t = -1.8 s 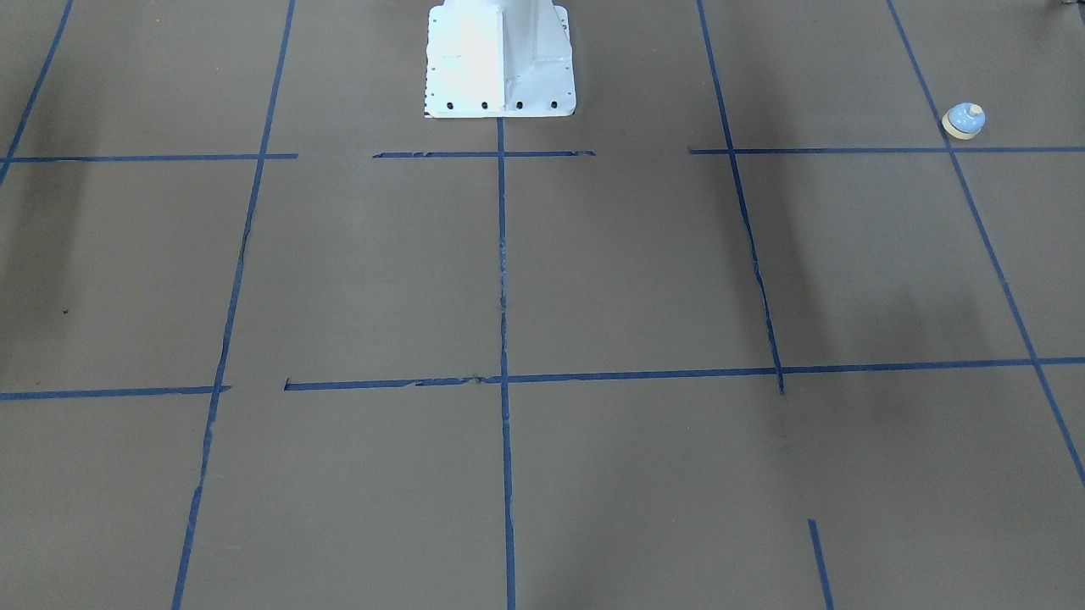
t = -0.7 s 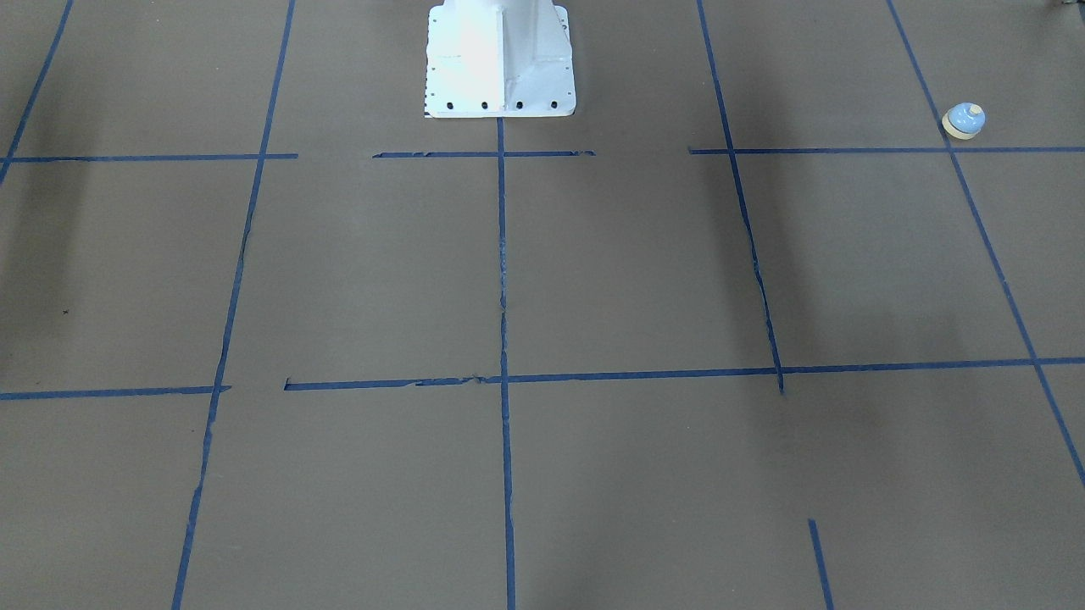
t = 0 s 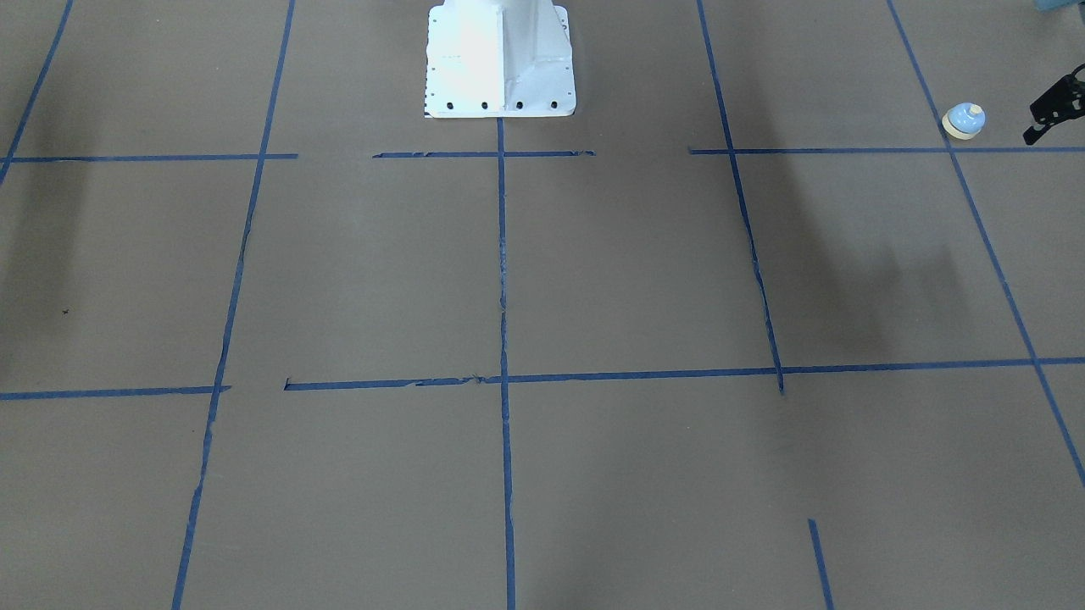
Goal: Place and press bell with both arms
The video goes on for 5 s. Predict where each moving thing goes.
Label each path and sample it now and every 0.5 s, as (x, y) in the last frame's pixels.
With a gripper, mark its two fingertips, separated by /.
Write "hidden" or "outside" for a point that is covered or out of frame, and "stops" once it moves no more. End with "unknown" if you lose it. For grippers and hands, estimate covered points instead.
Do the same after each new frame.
small light blue bell: (963, 120) (963, 120) (963, 120) (963, 120) (962, 121) (959, 124) (956, 127) (944, 172) (931, 217) (919, 263) (758, 303)
robot's left gripper: outside/(1030, 141) (1035, 134)/(982, 131) (1009, 129)/(959, 122) (1000, 125)/(951, 116) (994, 121)/(946, 111) (989, 123)/(944, 113) (973, 129)/(940, 120) (989, 153)/(953, 143) (975, 204)/(936, 193) (926, 272)/(884, 262) (784, 318)/(741, 313)

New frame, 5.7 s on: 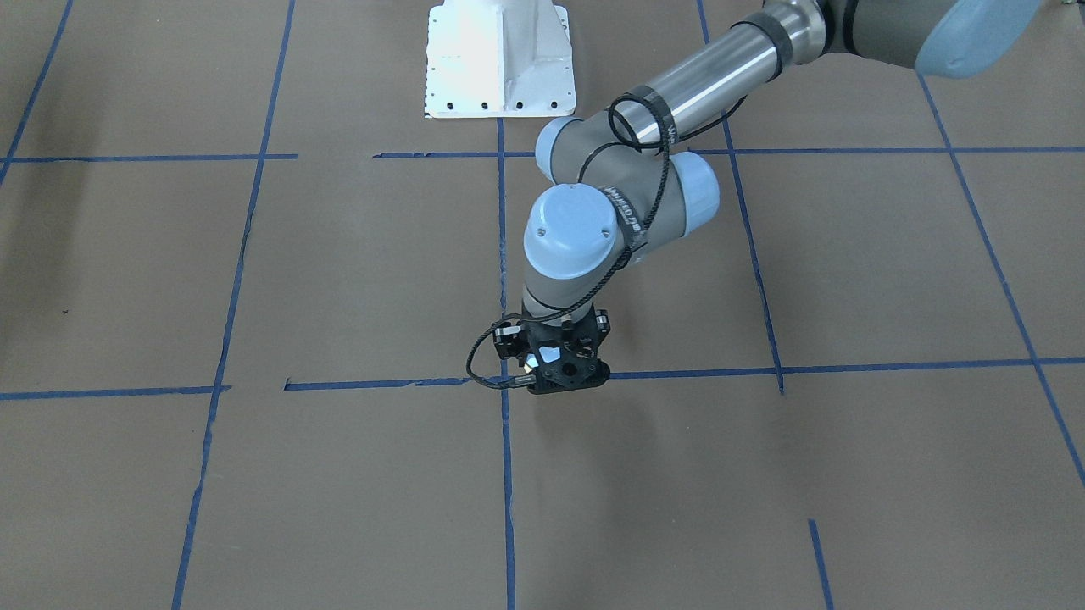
small light blue bell: (544, 358) (531, 359) (519, 360) stops
robot's left gripper: (576, 353)/(531, 358) (536, 340)/(493, 344) (538, 333)/(478, 340) (559, 339)/(495, 345) (710, 328)/(644, 329) (907, 292)/(836, 287) outside/(1031, 249) outside outside stops
robot's right gripper: outside outside outside outside outside (74, 256)/(4, 269) (288, 269)/(219, 282) (419, 274)/(352, 282) (504, 315)/(457, 316) (508, 339)/(508, 339) (506, 343)/(506, 343)

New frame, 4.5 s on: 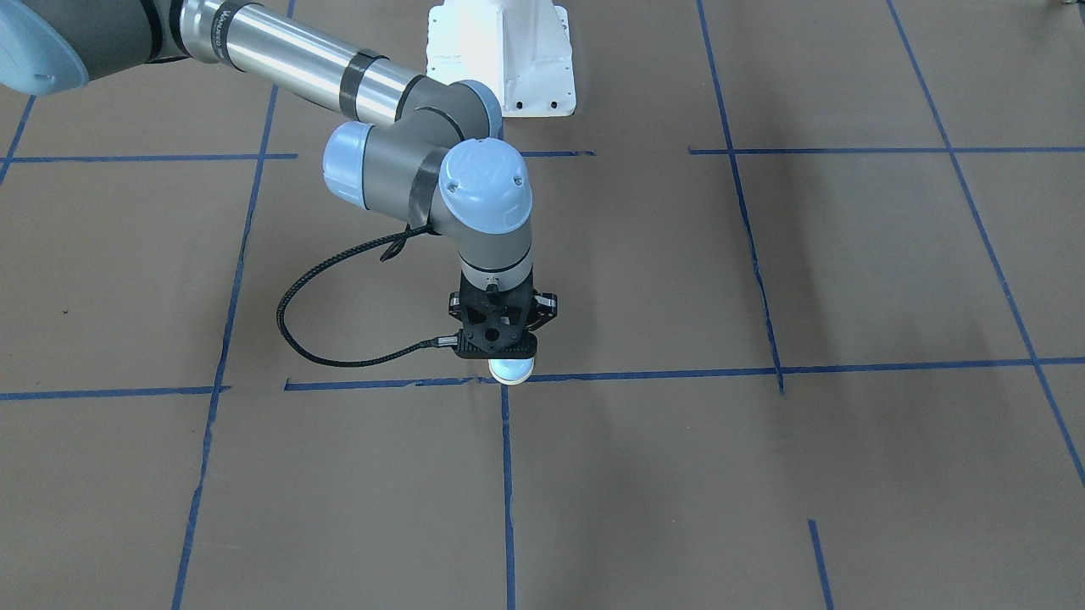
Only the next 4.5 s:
robot's right gripper: (508, 339)/(508, 339) (506, 343)/(506, 343) (506, 342)/(506, 342) (516, 342)/(516, 342) (513, 355)/(508, 355) (424, 390)/(358, 393) (196, 368)/(116, 386) outside outside outside

